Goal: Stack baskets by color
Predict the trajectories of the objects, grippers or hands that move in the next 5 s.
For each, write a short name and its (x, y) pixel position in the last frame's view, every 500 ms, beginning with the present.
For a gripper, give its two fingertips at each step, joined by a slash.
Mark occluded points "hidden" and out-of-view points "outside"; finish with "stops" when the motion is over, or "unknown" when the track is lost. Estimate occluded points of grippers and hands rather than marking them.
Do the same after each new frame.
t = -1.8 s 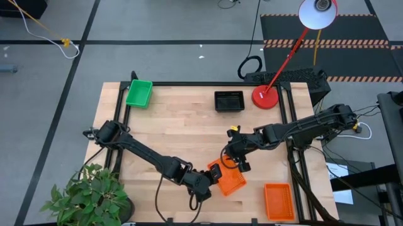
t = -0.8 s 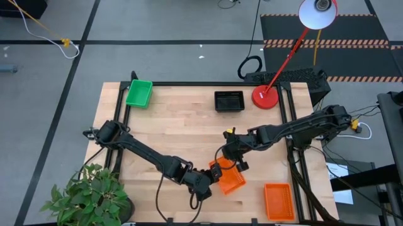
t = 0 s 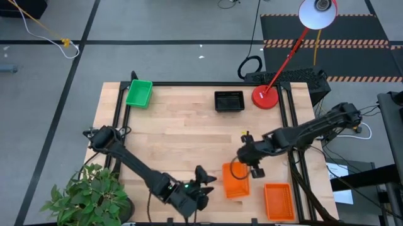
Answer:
orange plastic basket: (236, 180) (263, 198) (280, 205) (285, 208) (283, 203) (282, 200) stops
robot's left gripper: (217, 178)/(214, 187) (211, 185)/(210, 196) (212, 184)/(211, 195) (212, 184)/(211, 195) (212, 186)/(211, 197) (212, 186)/(211, 197) (212, 186)/(211, 197) (215, 182)/(214, 194) (207, 158)/(207, 167) (194, 142)/(194, 142) (178, 143)/(178, 144)
robot's right gripper: (241, 162)/(241, 161) (267, 180)/(267, 179) (285, 187)/(285, 186) (291, 189)/(290, 189) (289, 185)/(288, 185) (289, 184)/(288, 184) (288, 184)/(287, 182) (278, 181)/(278, 179) (257, 171)/(257, 170) (240, 148)/(240, 148) (236, 148)/(236, 148)

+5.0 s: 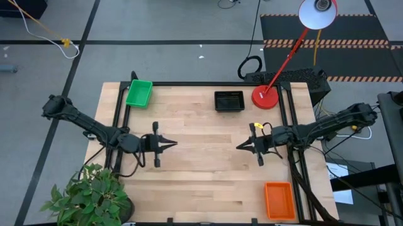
robot's left gripper: (178, 143)/(178, 144) (170, 145)/(170, 145) (167, 144)/(167, 145) (166, 145)/(166, 145) (166, 145)/(166, 145) (166, 145)/(166, 145) (166, 144)/(166, 145) (166, 144)/(166, 145) (166, 144)/(166, 144) (160, 143)/(160, 143) (159, 139)/(159, 139)
robot's right gripper: (236, 148)/(236, 148) (239, 149)/(239, 149) (240, 150)/(240, 150) (240, 148)/(240, 148) (245, 146)/(245, 146) (251, 142)/(251, 142) stops

